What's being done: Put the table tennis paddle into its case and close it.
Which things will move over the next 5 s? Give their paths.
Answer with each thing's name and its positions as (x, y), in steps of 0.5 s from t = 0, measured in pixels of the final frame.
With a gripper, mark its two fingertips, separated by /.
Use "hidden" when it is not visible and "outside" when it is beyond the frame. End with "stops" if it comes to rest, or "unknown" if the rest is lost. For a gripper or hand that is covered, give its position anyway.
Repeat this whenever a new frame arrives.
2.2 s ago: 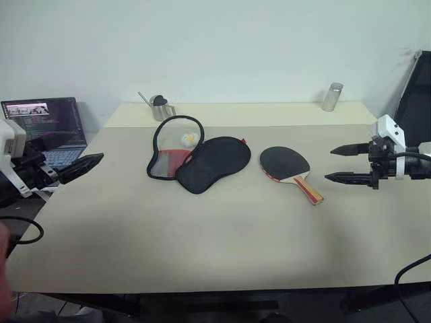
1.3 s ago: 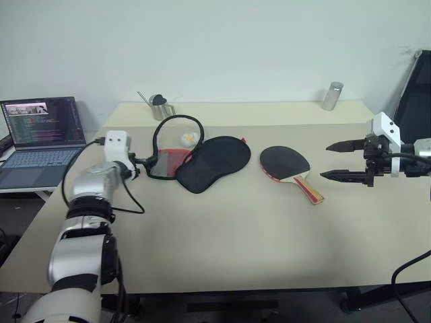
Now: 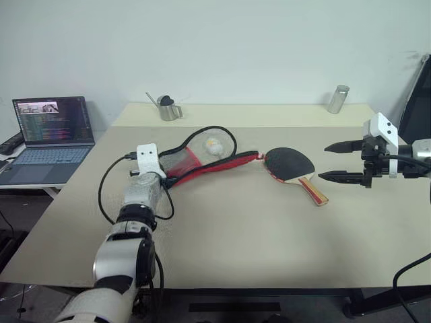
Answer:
table tennis paddle: (294, 171) (300, 173) (302, 173) (301, 173) (300, 172) (300, 172) (300, 172) (300, 172) (300, 172) (301, 173) (304, 174)
black and red paddle case: (203, 156) (187, 157) (204, 162) (212, 162) (215, 161) (216, 161) (216, 160) (210, 158) (204, 156) (211, 155) (220, 154)
white plush keychain: (214, 147) (206, 141) (214, 137) (219, 135) (222, 135) (224, 135) (224, 135) (221, 134) stops
left gripper: (176, 179)/(171, 177) (175, 175)/(171, 173) (187, 179)/(180, 175) (192, 187)/(179, 184) (189, 188)/(174, 187) (174, 169)/(168, 171) (182, 176)/(174, 173) (175, 174)/(169, 173) (168, 172)/(164, 172) (179, 170)/(176, 170) (192, 167)/(189, 167)
right gripper: (318, 175)/(324, 149) (317, 176)/(321, 149) (316, 176)/(320, 149) (317, 176)/(321, 149) (316, 175)/(321, 148) (312, 173)/(317, 146) (312, 174)/(315, 147) (313, 174)/(317, 147) (315, 174)/(319, 147) (316, 173)/(320, 146) (319, 172)/(322, 144)

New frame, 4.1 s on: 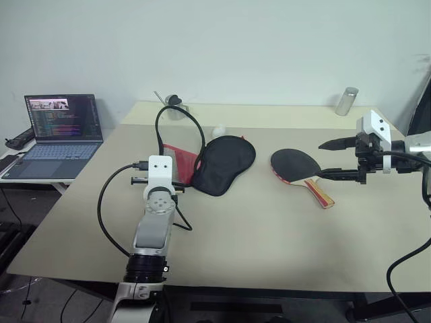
black and red paddle case: (204, 156) (213, 155) (221, 154) (232, 151) (236, 148) (222, 153) (224, 158) (229, 160) (223, 160) (220, 161) (216, 162)
left gripper: (169, 173)/(165, 173) (182, 170)/(178, 170) (195, 167)/(191, 167) (207, 161)/(204, 161) (212, 158)/(209, 158) (190, 161)/(187, 161) (192, 169)/(189, 168) (203, 174)/(199, 174) (196, 176)/(190, 174) (195, 176)/(182, 173) (194, 177)/(175, 172)
right gripper: (315, 174)/(319, 147) (317, 173)/(321, 146) (319, 172)/(323, 144) (321, 171)/(325, 143) (322, 170)/(326, 142) (323, 170)/(326, 142) (322, 170)/(326, 143) (322, 172)/(326, 145) (319, 175)/(324, 151) (310, 180)/(319, 164) (302, 184)/(313, 177)

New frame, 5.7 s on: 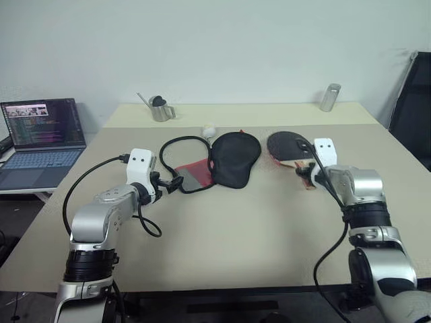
table tennis paddle: (292, 153) (236, 153) (230, 152) (222, 143) (223, 153) (231, 150) (229, 154) (230, 154) (231, 154) (228, 152) (227, 148)
black and red paddle case: (211, 161) (211, 161) (205, 162) (205, 162) (205, 162) (207, 162) (207, 162) (207, 162) (208, 162) (204, 163) (203, 164)
left gripper: (183, 177)/(160, 173) (188, 177)/(164, 173) (186, 181)/(163, 177) (186, 182)/(163, 178) (187, 183)/(164, 180) (188, 182)/(165, 178) (190, 182)/(167, 179) (192, 184)/(170, 180) (195, 186)/(172, 182) stops
right gripper: (296, 171)/(306, 168) (236, 172)/(244, 168) (228, 169)/(236, 166) (222, 160)/(230, 157) (222, 171)/(230, 168) (226, 166)/(234, 163) (221, 166)/(231, 163) (220, 170)/(234, 166) (218, 174)/(236, 169) (228, 177)/(237, 172) (227, 169)/(236, 164)

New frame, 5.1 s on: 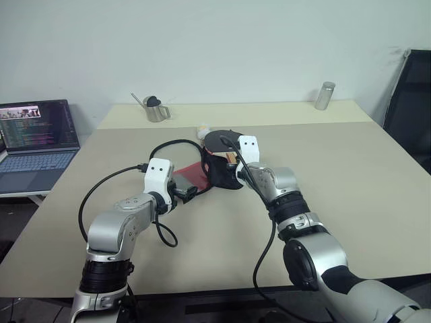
table tennis paddle: (227, 147) (229, 150) (230, 152) (233, 153) (237, 153) stops
black and red paddle case: (203, 164) (203, 163) (204, 163) (206, 163) (211, 163) (211, 163) (212, 162) (214, 157) (217, 153) (216, 155) (212, 162)
left gripper: (197, 186)/(176, 182) (197, 186)/(176, 182) (197, 186)/(176, 182) (193, 183)/(171, 178) (177, 179)/(160, 175) (163, 181)/(155, 176) (181, 174)/(173, 171) (179, 157)/(171, 155) (209, 133)/(201, 133) (234, 122)/(226, 122) (189, 142)/(181, 141)
right gripper: (227, 166)/(236, 162) (226, 170)/(236, 166) (224, 174)/(236, 169) (230, 172)/(246, 164) (239, 169)/(256, 155) (231, 177)/(246, 155) (227, 182)/(244, 158) (235, 181)/(249, 158) (237, 182)/(251, 159) (240, 182)/(254, 160) (242, 181)/(256, 161)

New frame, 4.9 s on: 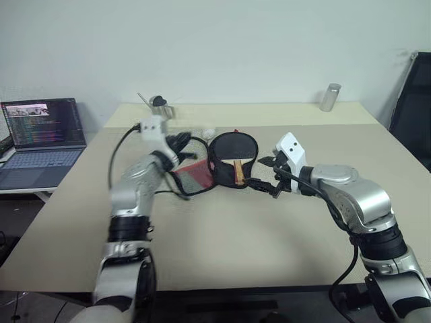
table tennis paddle: (235, 153) (244, 153) (243, 153) (243, 153) (242, 153) (239, 153) (241, 153) (243, 153) (244, 153) (244, 153) (238, 153)
black and red paddle case: (210, 162) (218, 162) (218, 160) (219, 159) (220, 158) (217, 160) (220, 158) (223, 156) (227, 154) (243, 156) (236, 158)
white plush keychain: (209, 133) (218, 132) (218, 131) (218, 131) (218, 131) (215, 132) (218, 132) (220, 131) (220, 131) hidden hidden
left gripper: (191, 133)/(183, 133) (179, 178)/(172, 174) (183, 168)/(175, 166) (186, 159)/(178, 157) (185, 145)/(176, 144) (186, 145)/(177, 143) (190, 147)/(181, 147) (194, 150)/(184, 150) (207, 148)/(197, 149) (246, 137)/(237, 138) (224, 127)/(215, 127)
right gripper: (243, 180)/(257, 160) (235, 184)/(251, 164) (235, 184)/(250, 164) (235, 184)/(250, 164) (236, 183)/(252, 163) (238, 182)/(252, 162) (237, 183)/(252, 163) (237, 183)/(252, 163) (238, 182)/(253, 162) (245, 177)/(258, 157) (250, 160)/(271, 148)

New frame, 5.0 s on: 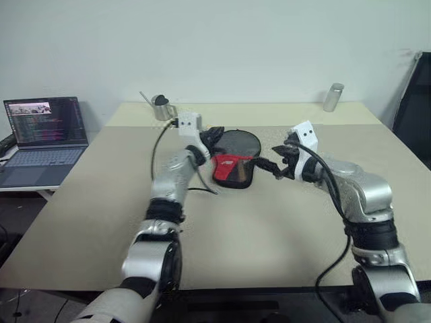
table tennis paddle: (238, 153) (238, 153) (234, 154) (227, 155) (225, 153) (226, 153) (235, 172) (244, 200) (246, 214) stops
black and red paddle case: (236, 158) (236, 158) (231, 159) (224, 159) (222, 158) (223, 158) (234, 178) (241, 210) (243, 225) stops
white plush keychain: hidden (213, 132) (209, 133) (205, 133) (205, 133) (205, 132) (206, 143) (206, 167) (206, 177) stops
left gripper: (224, 127)/(215, 127) (193, 176)/(174, 164) (189, 193)/(167, 178) (182, 191)/(160, 177) (182, 190)/(160, 176) (186, 191)/(163, 176) (197, 190)/(176, 174) (205, 189)/(187, 172) (209, 186)/(191, 169) (208, 178)/(190, 163) (213, 171)/(194, 162)
right gripper: (250, 160)/(271, 148) (250, 160)/(259, 166) (242, 166)/(252, 180) (222, 168)/(231, 176) (224, 174)/(228, 178) (226, 173)/(228, 178) (246, 201)/(248, 205) (261, 238)/(263, 242) (271, 250)/(274, 248) (286, 240)/(291, 221) (253, 221)/(262, 204)

